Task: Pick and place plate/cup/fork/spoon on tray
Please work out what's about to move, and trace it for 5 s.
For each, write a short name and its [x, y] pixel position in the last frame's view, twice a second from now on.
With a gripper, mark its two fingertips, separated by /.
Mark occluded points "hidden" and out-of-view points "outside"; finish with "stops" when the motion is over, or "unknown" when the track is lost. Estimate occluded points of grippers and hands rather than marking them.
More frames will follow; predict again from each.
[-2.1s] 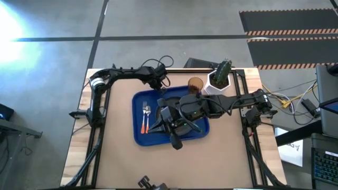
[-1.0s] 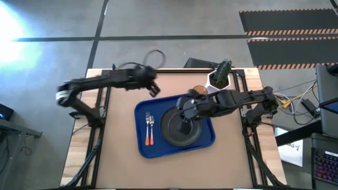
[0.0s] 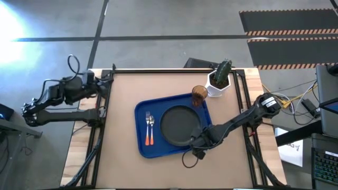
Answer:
blue tray: [174, 126] [170, 126] [168, 126] [167, 126] [165, 127] stops
dark round plate: [181, 126] [176, 126] [174, 127] [173, 127] [172, 129] stops
amber translucent cup: [199, 96] [197, 98] [196, 99] [196, 100] [195, 102] stops
orange-handled fork: [147, 128] [143, 127] [142, 127] [141, 126] [139, 126] stops
orange-handled spoon: [152, 130] [147, 128] [145, 128] [144, 128] [142, 128] stops
robot's left gripper: [115, 80]/[115, 80] [118, 81]/[118, 81] [118, 80]/[119, 80] [118, 80]/[118, 81] [118, 81]/[118, 81] [119, 82]/[119, 83] [123, 84]/[124, 84] [131, 86]/[131, 86] [131, 85]/[131, 85] [130, 85]/[130, 85] [126, 97]/[126, 97]
robot's right gripper: [201, 146]/[201, 146] [199, 147]/[199, 147] [189, 149]/[189, 149] [195, 146]/[195, 146] [189, 153]/[189, 153] [185, 153]/[185, 153] [160, 119]/[160, 119] [147, 117]/[147, 117] [145, 122]/[145, 122] stops

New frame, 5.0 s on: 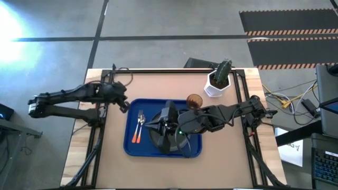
orange-handled spoon: [140, 128] [140, 128] [140, 128] [142, 128] [145, 129] stops
robot's left gripper: [126, 97]/[126, 97] [137, 115]/[138, 115] [141, 130]/[141, 130] [140, 130]/[140, 130] [142, 131]/[142, 131] [147, 130]/[147, 131] [138, 120]/[138, 120] [136, 116]/[136, 117] [136, 126]/[136, 126] [138, 130]/[139, 130] [140, 129]/[140, 129]
robot's right gripper: [146, 125]/[146, 125] [154, 121]/[154, 121] [158, 118]/[158, 118] [158, 118]/[158, 118] [158, 118]/[158, 118] [159, 118]/[159, 118] [173, 129]/[173, 129] [170, 143]/[170, 143] [158, 137]/[158, 137] [157, 134]/[157, 134] [164, 133]/[164, 133]

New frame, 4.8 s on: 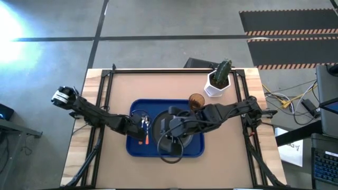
robot's left gripper: [140, 130]/[140, 130] [136, 121]/[137, 122] [130, 102]/[130, 103] [118, 96]/[118, 97] [107, 102]/[106, 103] [101, 113]/[100, 113] [99, 135]/[98, 136] [126, 129]/[126, 130] [129, 126]/[129, 127] [131, 128]/[131, 128] [133, 129]/[133, 130]
robot's right gripper: [160, 133]/[160, 133] [172, 125]/[172, 125] [173, 118]/[173, 118] [201, 100]/[201, 100] [221, 98]/[221, 98] [232, 122]/[232, 122] [247, 136]/[247, 136] [236, 133]/[236, 133] [226, 128]/[226, 128] [216, 121]/[216, 121] [214, 122]/[214, 122]

